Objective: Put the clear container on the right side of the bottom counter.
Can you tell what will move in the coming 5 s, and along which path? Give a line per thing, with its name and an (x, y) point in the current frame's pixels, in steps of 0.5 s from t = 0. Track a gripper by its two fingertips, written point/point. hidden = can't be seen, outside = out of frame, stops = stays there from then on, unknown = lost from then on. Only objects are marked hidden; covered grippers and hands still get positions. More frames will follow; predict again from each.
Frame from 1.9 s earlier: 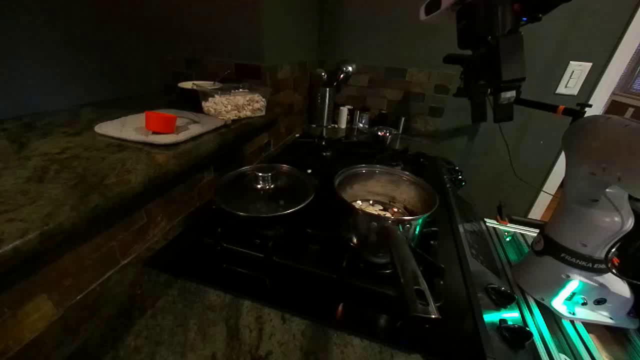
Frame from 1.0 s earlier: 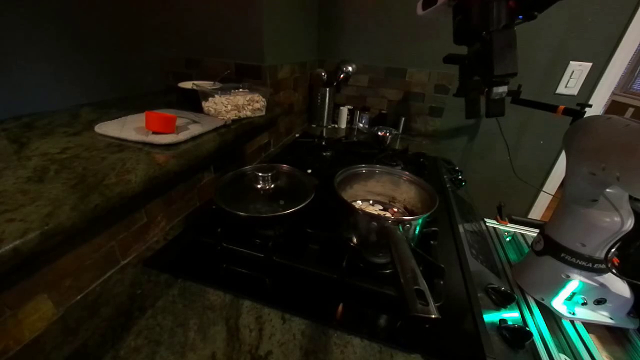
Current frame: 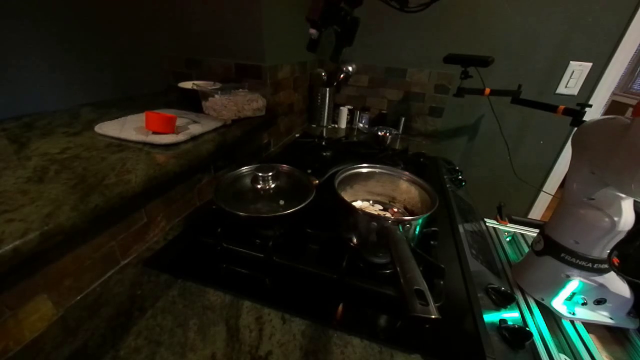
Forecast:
red measuring cup: (163, 122) (163, 122) (163, 122) (163, 122) (162, 122) (157, 123) (154, 123) (151, 124) (147, 125) (143, 126) (140, 126)
black robot gripper: (311, 51)/(333, 61) (279, 65)/(309, 71) (255, 76)/(288, 83) (249, 87)/(282, 93) (257, 93)/(273, 98) (261, 94)/(267, 96) (262, 93)/(266, 94) (262, 93)/(266, 94) (265, 96)/(268, 97) stops

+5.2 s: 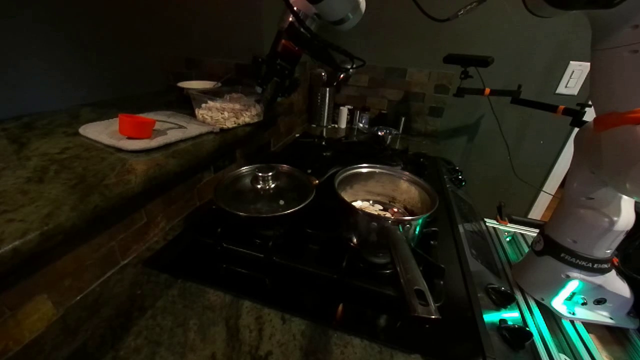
clear container of sliced mushrooms: (227, 107) (226, 108) (245, 99) (267, 91) (299, 105) (320, 112) (322, 107) (332, 105) (337, 112) (338, 117) (339, 121)
black robot gripper: (262, 101)/(265, 102) (262, 102)/(265, 103) (280, 93)/(284, 94) (301, 85)/(304, 86) (332, 101)/(335, 102) (351, 109)/(354, 110) (351, 104)/(354, 105) (356, 105)/(359, 106) (358, 112)/(361, 113) (356, 115)/(359, 116) (354, 117)/(360, 120)

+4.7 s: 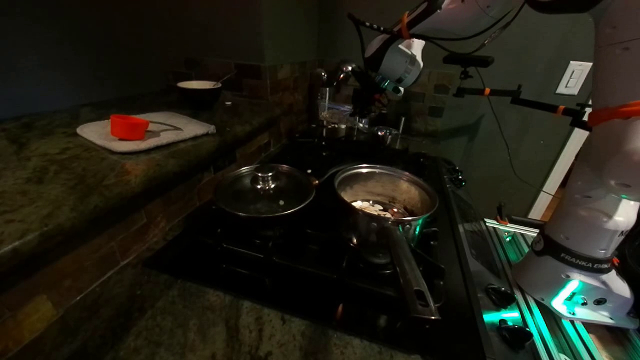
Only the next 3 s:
black robot gripper: (355, 116)/(358, 117) (354, 118)/(361, 121) (352, 120)/(363, 125) (351, 121)/(367, 127) (358, 107)/(377, 115) (364, 93)/(387, 102) (368, 85)/(393, 95)

